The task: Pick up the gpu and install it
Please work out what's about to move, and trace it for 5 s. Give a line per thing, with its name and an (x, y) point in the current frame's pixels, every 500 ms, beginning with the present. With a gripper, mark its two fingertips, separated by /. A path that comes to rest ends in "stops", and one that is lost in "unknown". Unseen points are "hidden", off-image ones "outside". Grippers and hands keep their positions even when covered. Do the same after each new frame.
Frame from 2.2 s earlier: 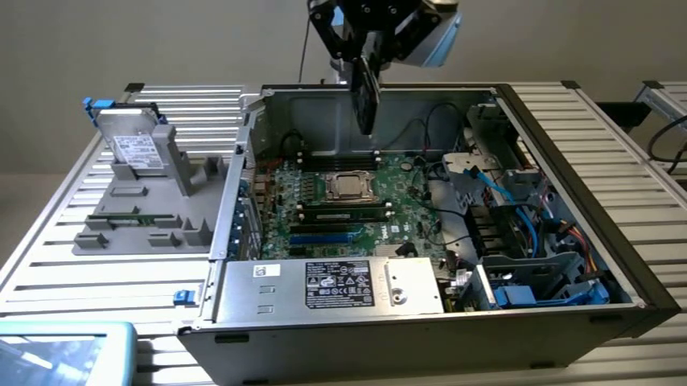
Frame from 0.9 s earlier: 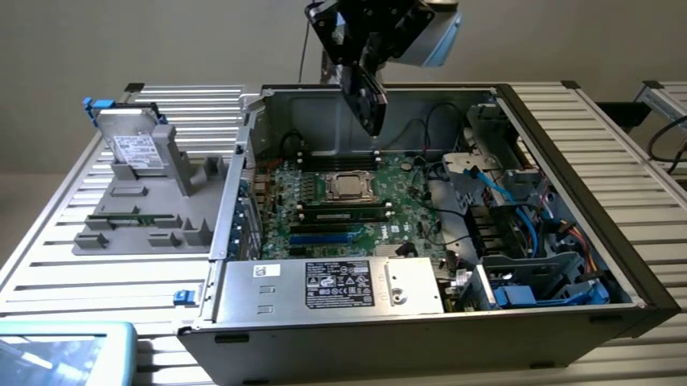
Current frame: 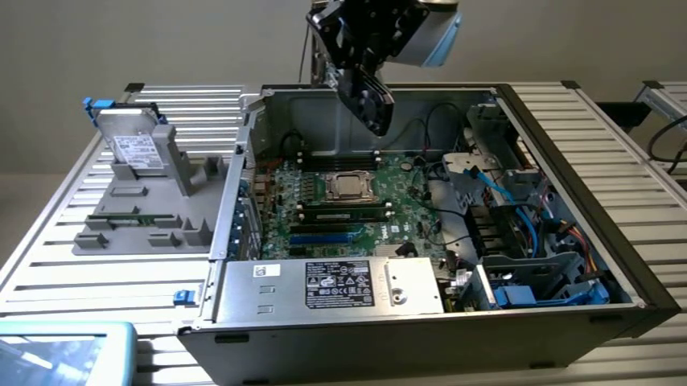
graphics card: (356, 92) (354, 91) (351, 91) (348, 90) (346, 89) (343, 89) (341, 89) (339, 90) (338, 91) stops
gripper: (360, 86)/(347, 89) (358, 86)/(346, 90) (356, 86)/(345, 91) (354, 87)/(344, 92) (352, 87)/(343, 93) (351, 88)/(342, 95) (349, 89)/(342, 96) (348, 90)/(342, 97) (347, 91)/(342, 99) (346, 93)/(343, 101) (347, 95)/(345, 104)

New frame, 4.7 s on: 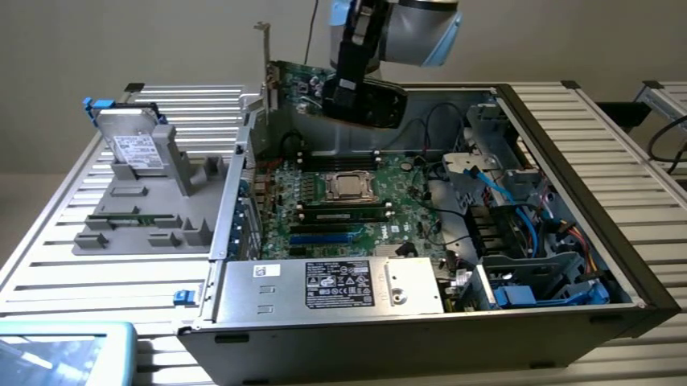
graphics card: (336, 93) (339, 97) (341, 100) (343, 103) (343, 103) (343, 104) (343, 105) (342, 109) (340, 114) (339, 121) (336, 125)
gripper: (346, 94)/(343, 102) (348, 97)/(347, 105) (352, 99)/(352, 108) (355, 101)/(356, 110) (355, 101)/(356, 110) (355, 101)/(356, 110) (355, 103)/(356, 111) (353, 106)/(354, 115) (352, 112)/(353, 120) (351, 118)/(352, 127) (349, 121)/(349, 130)

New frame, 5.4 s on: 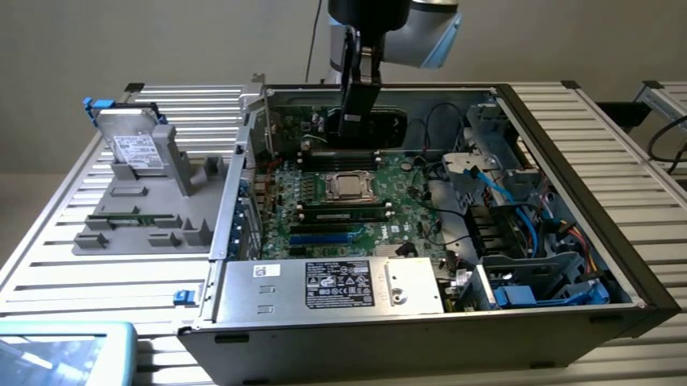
graphics card: (334, 128) (333, 133) (332, 139) (330, 145) (327, 149) (325, 153) (325, 155) (325, 158) (325, 162) (324, 166) (324, 170)
gripper: (347, 124)/(347, 133) (347, 129)/(348, 138) (346, 135)/(347, 144) (344, 142)/(344, 151) (339, 146)/(340, 155) (339, 150)/(339, 159) (338, 152)/(339, 161) (338, 154)/(338, 163) (337, 155)/(338, 164) (336, 158)/(337, 167) (336, 163)/(336, 172)

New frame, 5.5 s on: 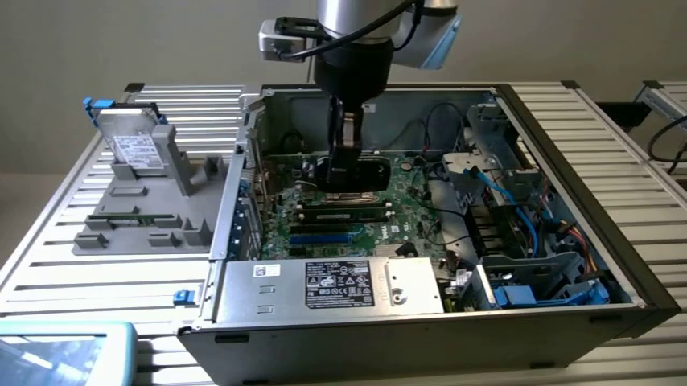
graphics card: (323, 174) (322, 180) (322, 187) (322, 193) (322, 197) (322, 198) (320, 200) (319, 204) (319, 207) stops
gripper: (335, 170)/(335, 179) (334, 176)/(335, 186) (334, 183)/(334, 192) (334, 190)/(334, 200) (334, 192)/(335, 202) (333, 193)/(334, 203) (331, 195)/(332, 205) (330, 199)/(331, 209) (330, 204)/(330, 214) stops

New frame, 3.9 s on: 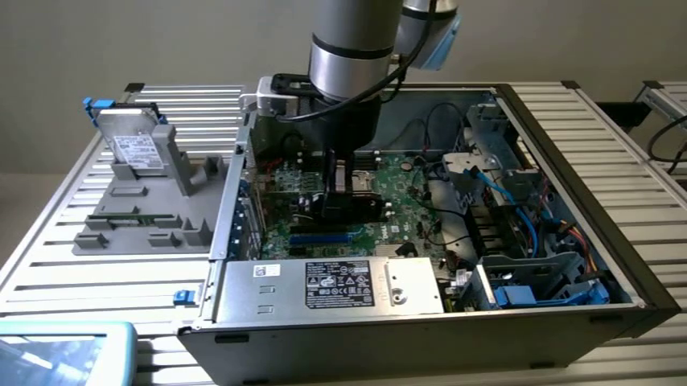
graphics card: (319, 207) (319, 209) (319, 212) (319, 214) (318, 215) (318, 215) (318, 216) (316, 217) stops

